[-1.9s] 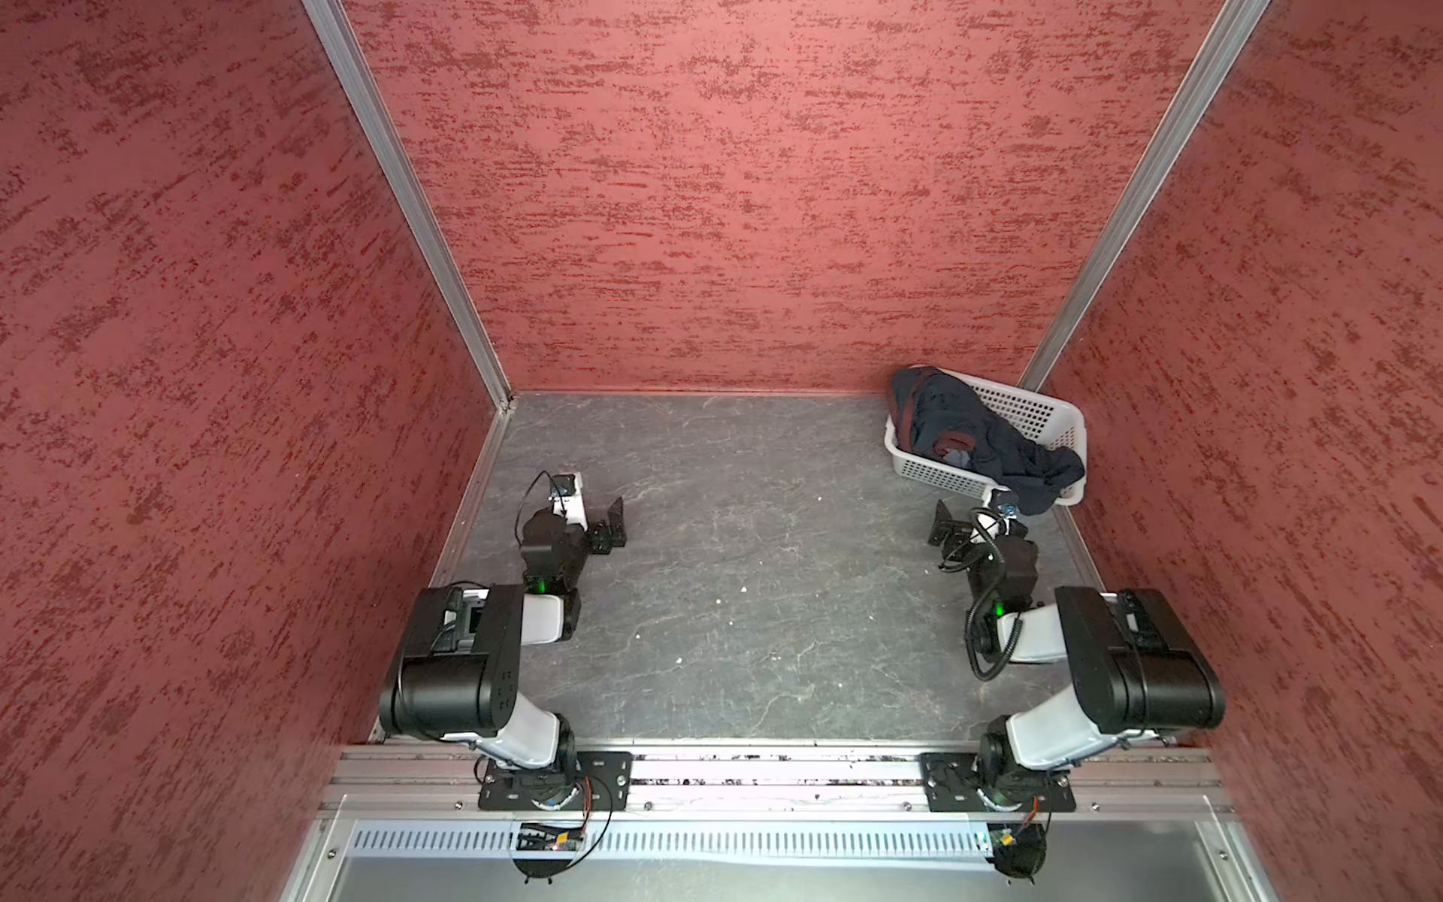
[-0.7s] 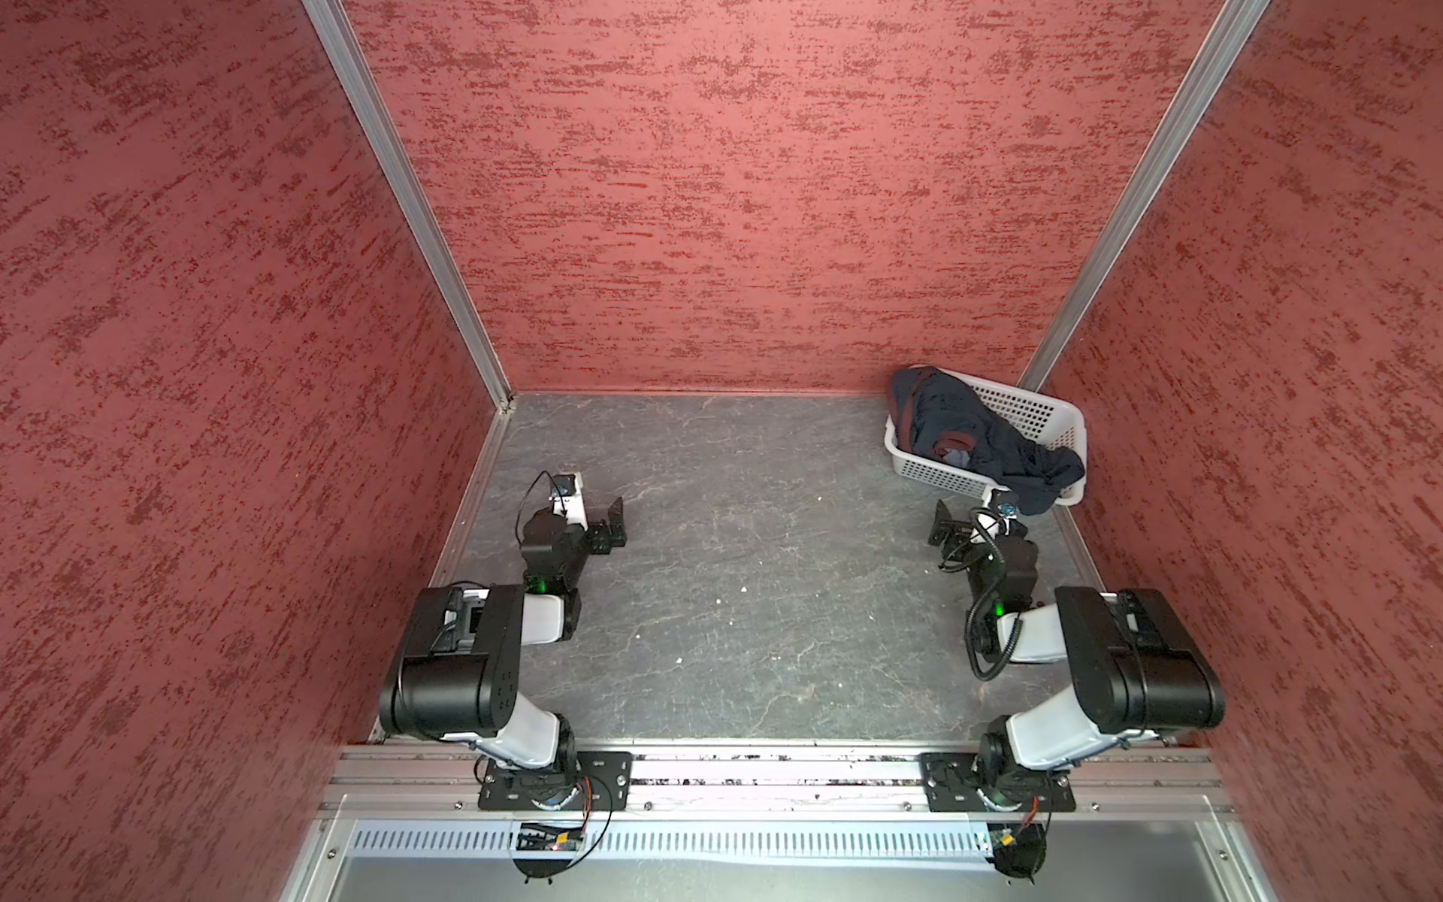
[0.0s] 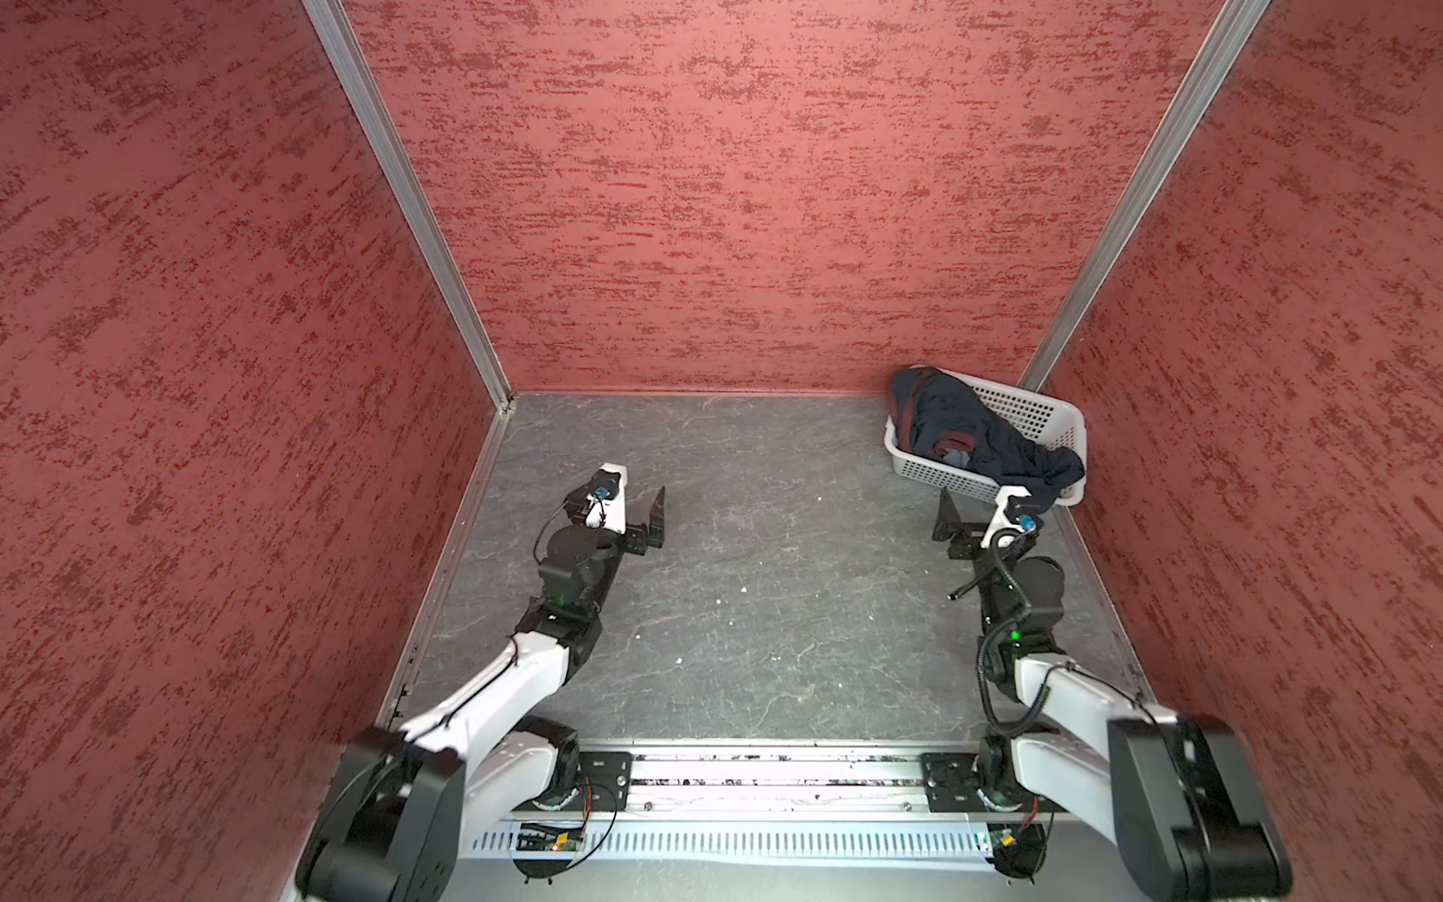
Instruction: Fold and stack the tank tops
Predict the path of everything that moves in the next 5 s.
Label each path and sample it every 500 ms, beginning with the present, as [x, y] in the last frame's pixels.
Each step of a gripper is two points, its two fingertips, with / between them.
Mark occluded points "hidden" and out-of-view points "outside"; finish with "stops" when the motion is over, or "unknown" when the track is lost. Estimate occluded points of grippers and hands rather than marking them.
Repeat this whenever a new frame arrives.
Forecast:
navy tank top with red trim: [978, 437] [978, 437] [978, 437] [978, 437] [974, 433] [972, 423] [970, 398] [797, 453] [723, 523] stops
robot's left gripper: [603, 477]/[660, 489] [542, 514]/[594, 493] [592, 544]/[637, 527] [599, 548]/[643, 534] [600, 547]/[644, 533] [601, 548]/[645, 533] [601, 549]/[645, 534] [588, 547]/[634, 530] [594, 563]/[643, 546] [682, 577]/[730, 576] [694, 568]/[702, 567]
robot's right gripper: [944, 489]/[1001, 491] [978, 419]/[1024, 441] [934, 394]/[976, 418] [945, 406]/[963, 416] [991, 376]/[991, 376] [1029, 353]/[1029, 353] [1018, 317]/[1018, 317] [842, 338]/[842, 338] [760, 470]/[803, 469] [778, 554]/[810, 556] [769, 548]/[769, 548]

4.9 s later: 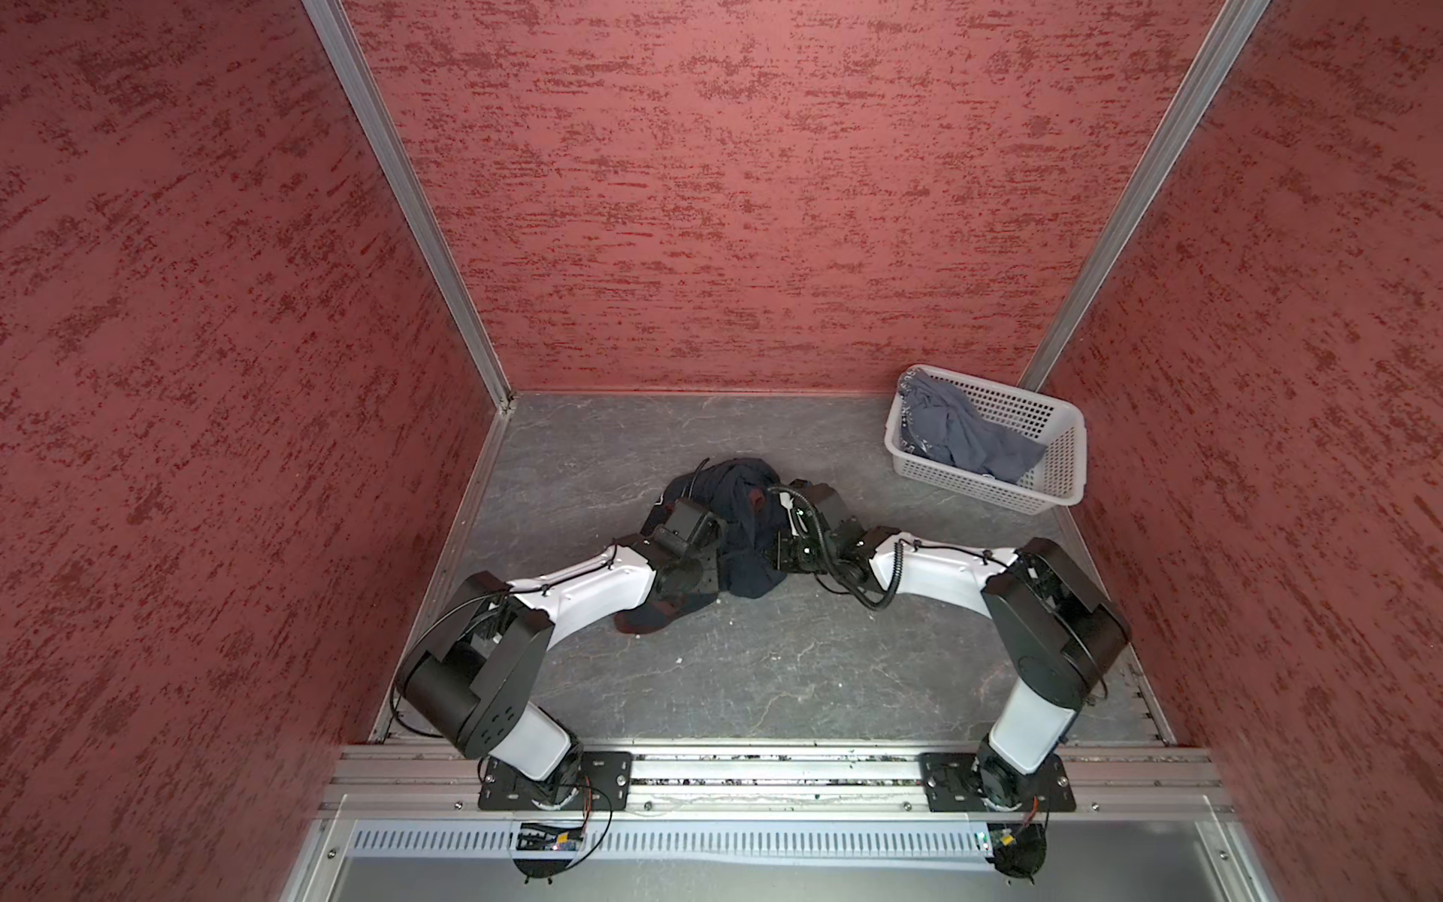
navy tank top with red trim: [715, 537] [758, 514] [760, 543] [762, 566] [762, 566] [762, 566] [777, 550] stops
robot's left gripper: [694, 576]/[712, 574] [630, 489]/[631, 488] [608, 502]/[637, 487] [640, 553]/[680, 544] [628, 570]/[653, 563] [630, 546]/[647, 542] [634, 515]/[636, 515] [578, 502]/[579, 501] [580, 506]/[602, 490] [665, 552]/[697, 543] [684, 554]/[703, 545]
robot's right gripper: [762, 553]/[769, 553] [874, 468]/[874, 468] [880, 480]/[880, 480] [887, 496]/[887, 496] [890, 509]/[890, 509] [888, 514]/[888, 514] [902, 508]/[902, 508] [907, 478]/[907, 478] [888, 456]/[888, 456] [889, 470]/[889, 470] [891, 474]/[891, 474]

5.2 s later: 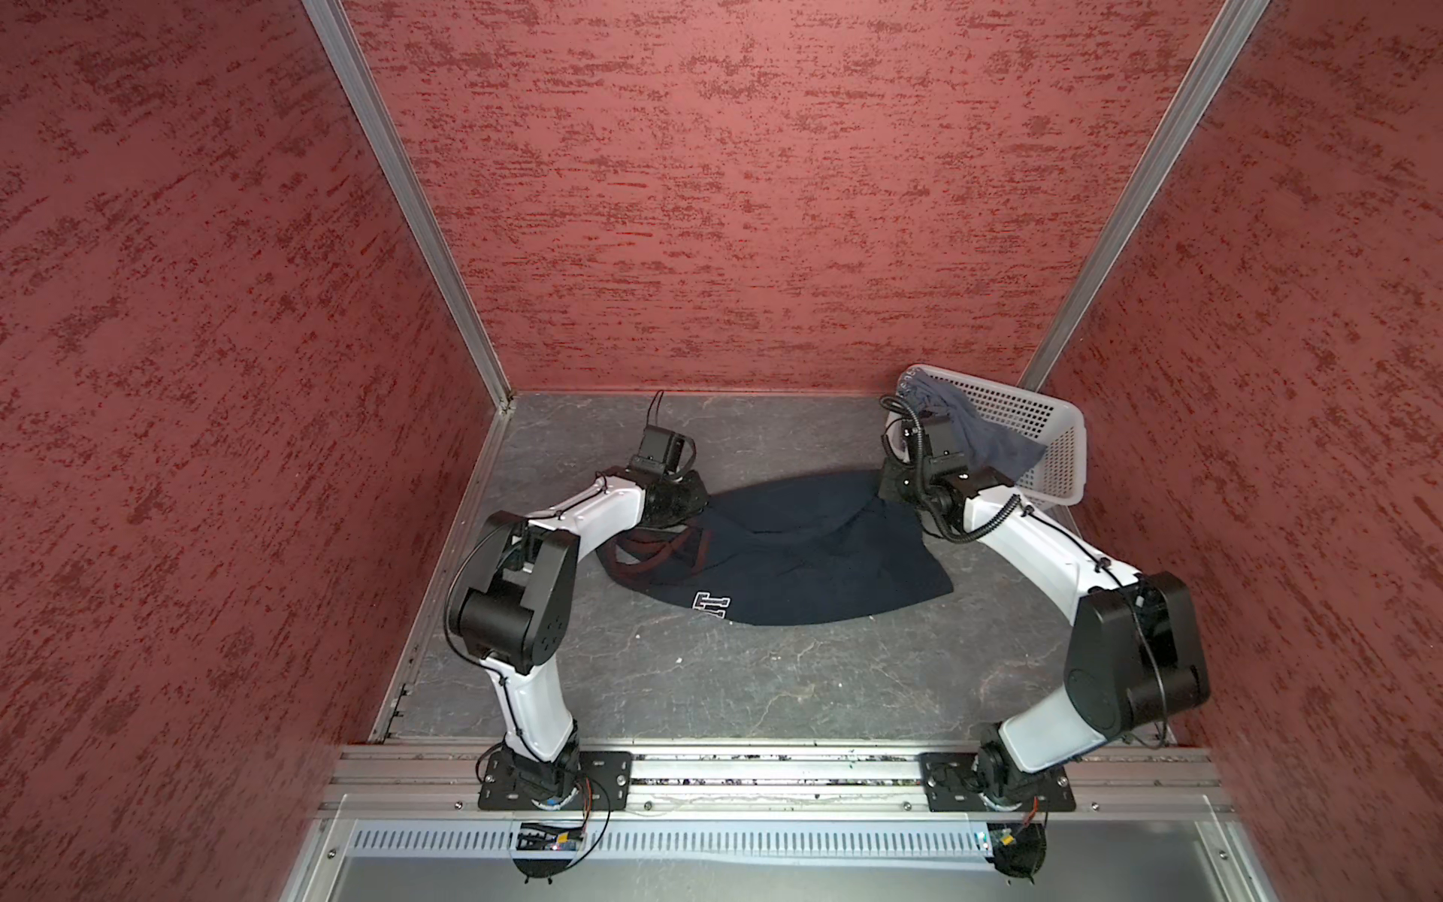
navy tank top with red trim: [785, 550] [785, 550] [785, 550] [785, 550] [785, 550] [749, 552] [735, 557] [726, 568] [726, 568] [726, 568] [733, 546]
robot's left gripper: [696, 507]/[704, 503] [690, 506]/[721, 495] [696, 538]/[720, 530] [709, 534]/[715, 532] [698, 521]/[699, 521] [632, 544]/[632, 544] [630, 570]/[630, 570] [611, 570]/[612, 569] stops
robot's right gripper: [891, 479]/[891, 479] [890, 485]/[890, 485] [891, 487]/[891, 487] [892, 492]/[892, 492] [886, 481]/[886, 481] [833, 469]/[858, 471] [845, 549]/[867, 552] [816, 609]/[846, 607] [845, 557]/[865, 561] [841, 562]/[851, 564] [850, 558]/[851, 559]

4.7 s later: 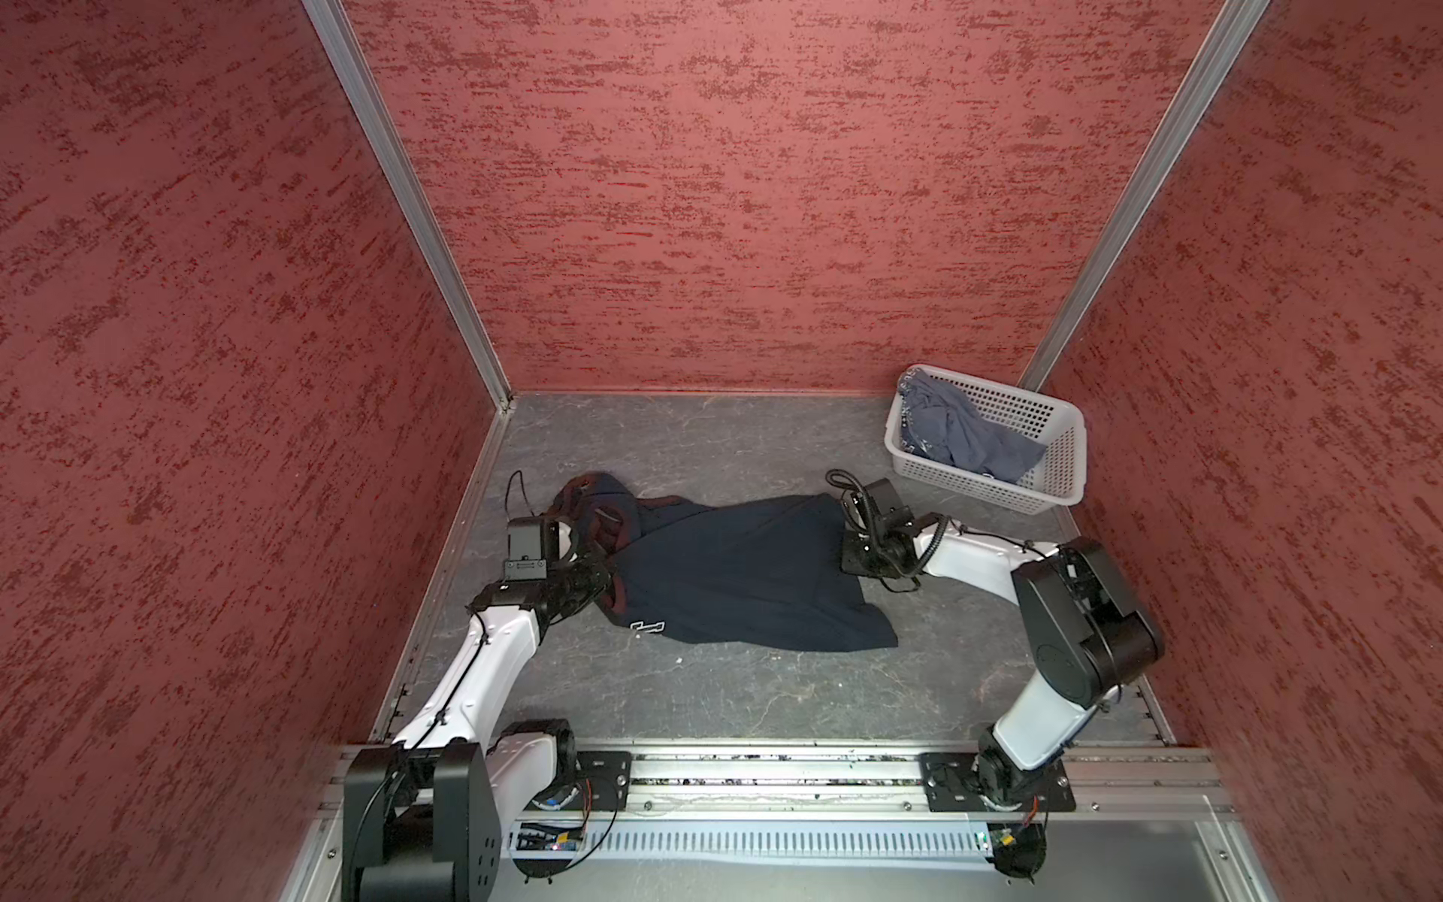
navy tank top with red trim: [726, 568] [737, 532] [749, 495] [758, 483] [758, 450] [749, 363] [721, 505] [715, 534] [730, 531] [749, 528] [744, 530]
robot's left gripper: [612, 570]/[613, 569] [614, 563]/[615, 562] [595, 477]/[597, 476] [568, 392]/[568, 392] [582, 329]/[582, 329] [576, 319]/[576, 319] [642, 581]/[658, 569] [598, 630]/[632, 596] [599, 601]/[621, 575] [588, 532]/[618, 506] [577, 584]/[593, 569]
robot's right gripper: [845, 562]/[848, 563] [855, 541]/[855, 541] [909, 443]/[909, 443] [986, 358]/[986, 358] [936, 283]/[936, 283] [921, 274]/[921, 274] [894, 530]/[894, 530] [923, 569]/[923, 569] [946, 590]/[946, 590] [929, 606]/[929, 606] [922, 599]/[922, 599]

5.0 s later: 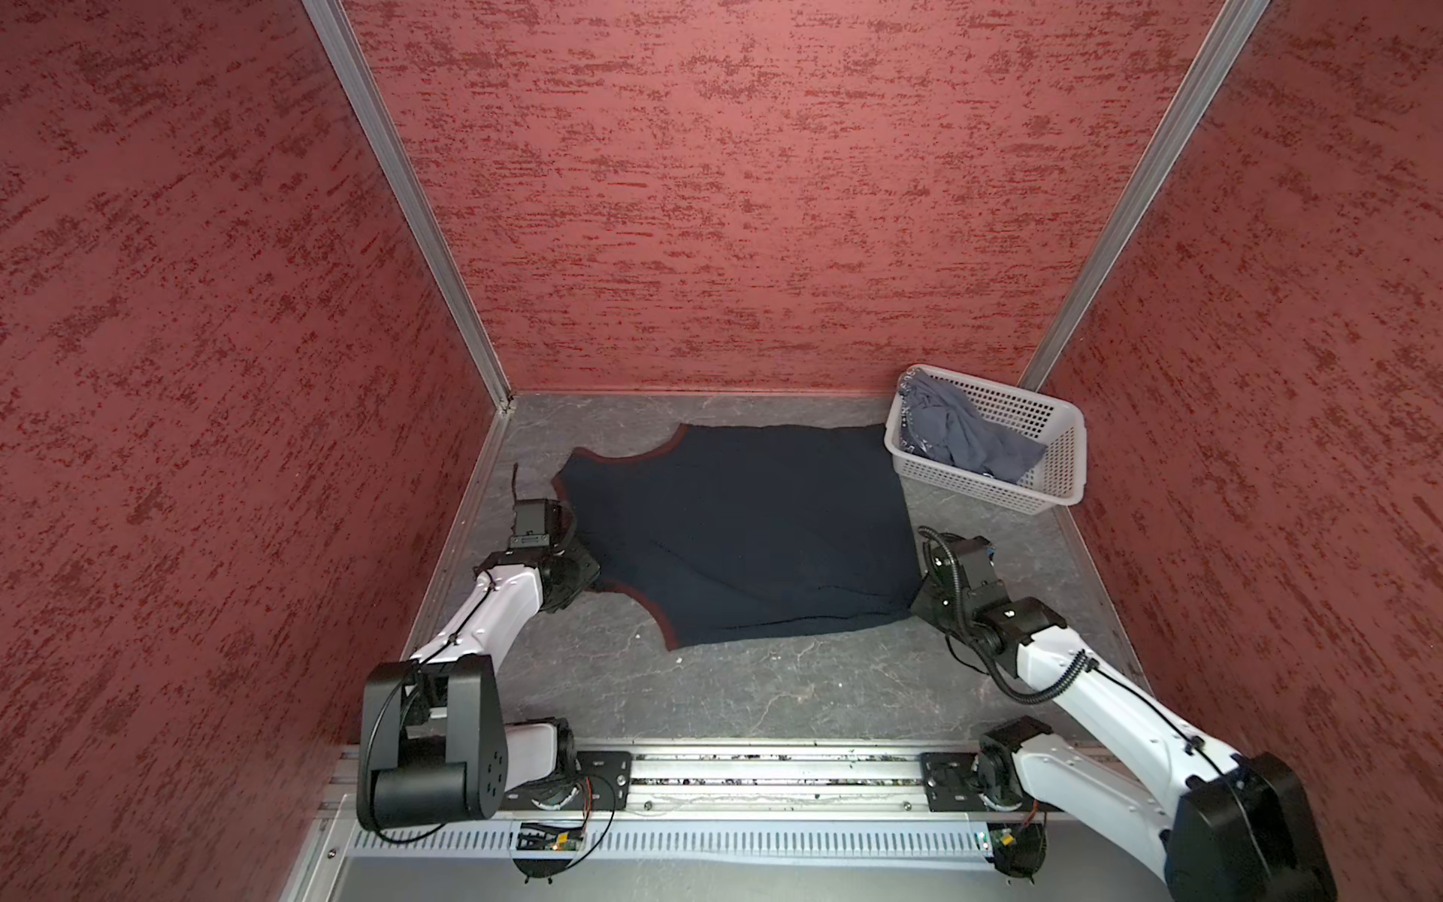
navy tank top with red trim: [744, 530] [742, 530] [741, 530] [739, 530] [738, 532] [737, 534] [736, 538] [735, 539] [735, 539] [724, 543] [717, 546]
robot's left gripper: [577, 584]/[593, 569] [586, 595]/[596, 586] [574, 594]/[574, 594] [537, 619]/[540, 614] [540, 638]/[557, 605] [541, 624]/[559, 594] [540, 604]/[545, 596] [510, 549]/[519, 536] [538, 612]/[552, 587] [540, 580]/[541, 579] [509, 603]/[536, 565]
robot's right gripper: [922, 599]/[922, 599] [927, 591]/[927, 591] [936, 590]/[936, 590] [941, 596]/[941, 596] [940, 592]/[942, 593] [925, 558]/[964, 576] [866, 581]/[901, 592] [857, 591]/[890, 601] [861, 580]/[895, 590] [864, 588]/[898, 598] [860, 591]/[895, 601]

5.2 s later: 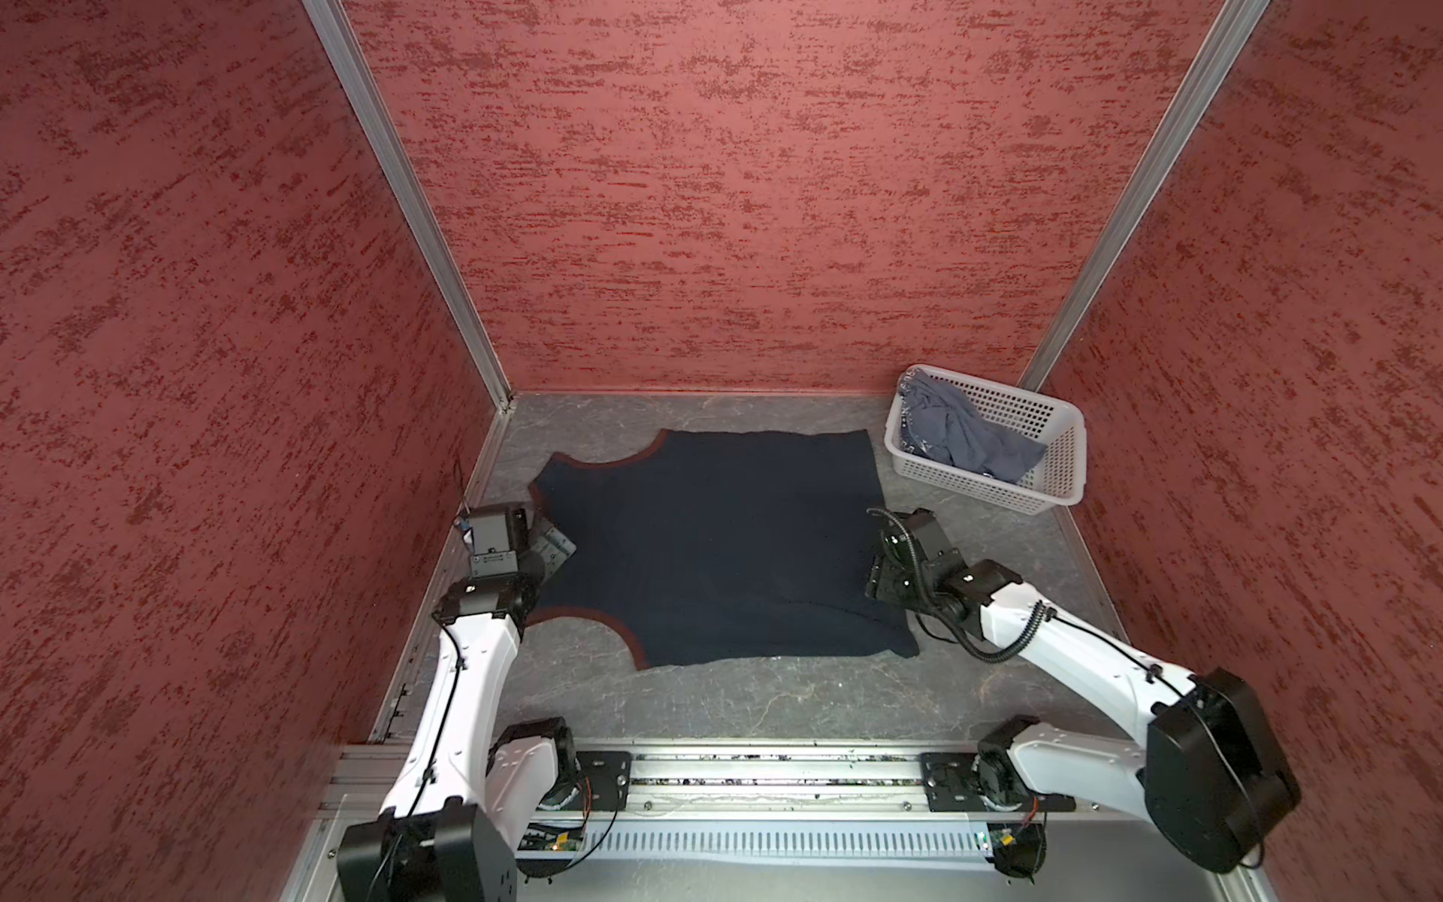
navy tank top with red trim: [717, 546] [713, 548] [713, 548] [713, 548] [713, 548] [713, 550] [715, 555] [717, 560] [713, 563] [704, 567] [699, 571]
robot's left gripper: [521, 577]/[557, 538] [652, 618]/[694, 601] [659, 670]/[703, 654] [621, 690]/[667, 671] [668, 648]/[710, 632] [650, 656]/[692, 638] [640, 628]/[682, 609] [659, 509]/[692, 487] [653, 531]/[685, 506] [616, 556]/[646, 527] [594, 486]/[623, 457]
robot's right gripper: [865, 578]/[901, 588] [845, 591]/[879, 599] [836, 596]/[872, 603] [848, 588]/[885, 596] [830, 614]/[867, 618] [825, 650]/[860, 655] [843, 613]/[882, 621] [830, 530]/[867, 537] [812, 539]/[849, 544] [795, 549]/[833, 553] [794, 477]/[835, 479]

